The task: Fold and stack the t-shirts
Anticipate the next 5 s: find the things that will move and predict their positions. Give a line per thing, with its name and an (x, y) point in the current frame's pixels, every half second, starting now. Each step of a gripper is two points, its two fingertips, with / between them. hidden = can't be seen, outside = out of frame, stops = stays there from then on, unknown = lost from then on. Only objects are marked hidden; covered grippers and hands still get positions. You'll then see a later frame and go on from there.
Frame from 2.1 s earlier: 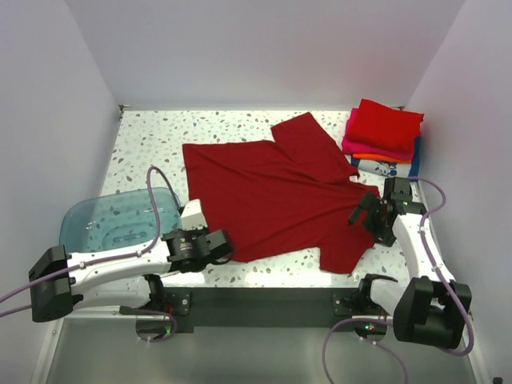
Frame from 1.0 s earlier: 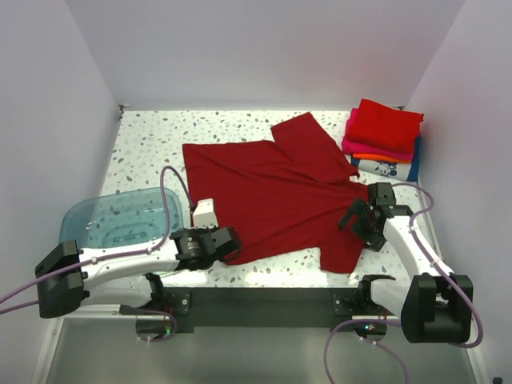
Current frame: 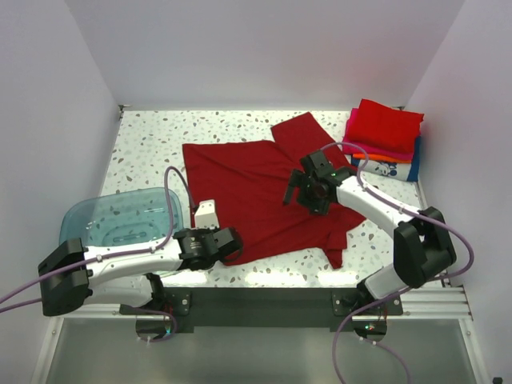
robot's left gripper: (216, 243)/(216, 243) (217, 243)/(217, 243) (219, 244)/(219, 244) (219, 245)/(219, 245) (219, 245)/(219, 245) (217, 245)/(217, 245) (209, 246)/(209, 246) (203, 244)/(203, 244) (195, 244)/(195, 244) (201, 228)/(201, 228) (188, 224)/(188, 224)
robot's right gripper: (285, 203)/(309, 212) (327, 223)/(350, 235) (334, 237)/(353, 249) (337, 239)/(349, 247) (345, 241)/(346, 242) (350, 224)/(350, 224) (370, 205)/(370, 205) (379, 217)/(379, 217) (373, 221)/(373, 221) (349, 197)/(349, 197) (337, 178)/(337, 178)

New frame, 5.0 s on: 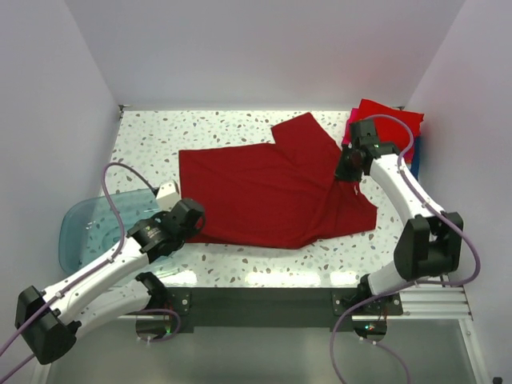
robot's left gripper: (188, 224)/(188, 224) (183, 222)/(183, 222) (183, 219)/(183, 219) (174, 218)/(188, 212) (183, 213)/(201, 208) (201, 222)/(225, 220) (197, 234)/(221, 231) (197, 236)/(221, 234) (197, 238)/(222, 236) (196, 241)/(220, 239) (199, 241)/(224, 239)
robot's right gripper: (337, 178)/(337, 178) (329, 167)/(329, 167) (327, 161)/(327, 161) (314, 154)/(330, 159) (320, 174)/(335, 179) (315, 198)/(324, 201) (315, 201)/(320, 203) (309, 184)/(309, 184) (285, 170)/(285, 170) (275, 166)/(292, 171) (343, 180)/(361, 192)

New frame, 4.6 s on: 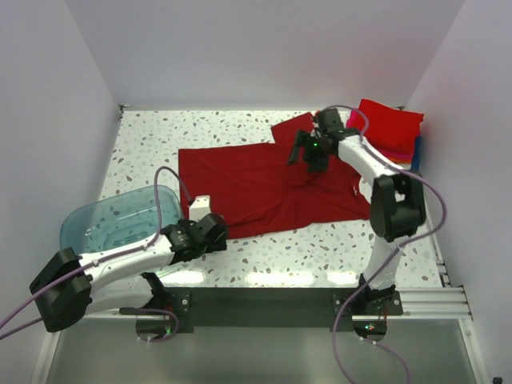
dark red t-shirt: (274, 184) (274, 184) (274, 184) (274, 184) (276, 185) (282, 190) (286, 196) (288, 201) stops
robot's left gripper: (197, 242)/(221, 240) (200, 240)/(224, 239) (202, 232)/(226, 230) (202, 234)/(226, 232) (202, 235)/(226, 232) (211, 246)/(236, 245) (210, 247)/(237, 246) (225, 235)/(251, 241) (231, 230)/(255, 237) (232, 229)/(248, 233) (233, 230)/(242, 231)
robot's right gripper: (289, 164)/(307, 170) (353, 190)/(370, 202) (360, 202)/(377, 215) (366, 209)/(374, 216) (375, 211)/(375, 211) (390, 215)/(390, 215) (399, 203)/(406, 209) (359, 183)/(373, 190) (335, 172)/(348, 178) (332, 176)/(346, 182) (327, 176)/(338, 180)

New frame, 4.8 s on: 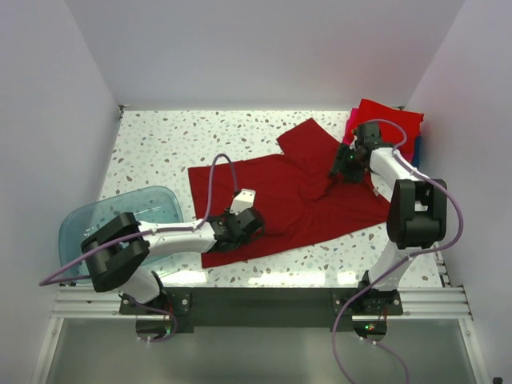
robot's left gripper: (235, 229)/(244, 231) (213, 227)/(232, 227) (198, 226)/(213, 224) (205, 229)/(205, 229) (200, 230)/(200, 230) (194, 234)/(194, 234) (199, 223)/(202, 222) (228, 207)/(249, 207) (270, 192)/(289, 194) (283, 184)/(301, 187) (286, 184)/(300, 186)
robot's right gripper: (329, 176)/(342, 180) (326, 176)/(337, 180) (326, 176)/(337, 181) (326, 179)/(337, 183) (326, 180)/(336, 184) (327, 182)/(333, 185) (318, 173)/(318, 173) (309, 167)/(321, 172) (332, 155)/(343, 160) (332, 159)/(340, 163) (331, 162)/(339, 165)

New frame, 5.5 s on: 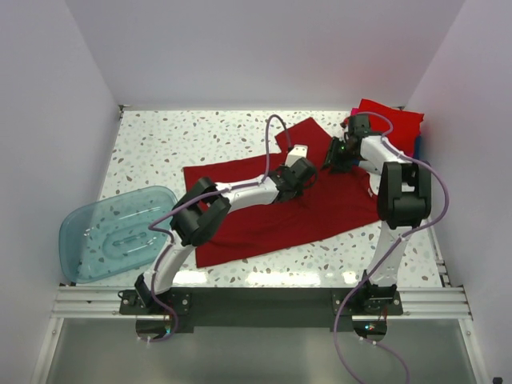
robot's left gripper: (290, 185)/(296, 186) (287, 186)/(295, 187) (290, 186)/(293, 186) (289, 186)/(290, 186) (289, 186)/(289, 186) (288, 186)/(288, 186) (281, 187)/(282, 187) stops

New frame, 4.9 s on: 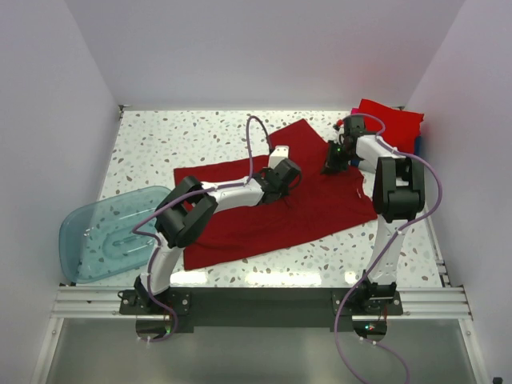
dark red t-shirt: (278, 201) (275, 201) (275, 201) (277, 203) (281, 209) (292, 228) stops
robot's left gripper: (279, 187)/(279, 187) (276, 187)/(277, 187) (265, 173)/(286, 174) (244, 201)/(266, 203) (251, 214)/(274, 218) (259, 233)/(282, 239) (230, 197)/(257, 196) (209, 166)/(233, 161) (214, 171)/(239, 167) (210, 177)/(235, 174) (207, 173)/(233, 170)
robot's right gripper: (322, 173)/(322, 173) (325, 173)/(325, 173) (321, 169)/(337, 173) (311, 190)/(327, 194) (318, 206)/(335, 214) (331, 233)/(353, 244) (329, 194)/(352, 202) (317, 144)/(335, 150) (325, 141)/(342, 148) (328, 153)/(346, 157) (334, 152)/(345, 155)

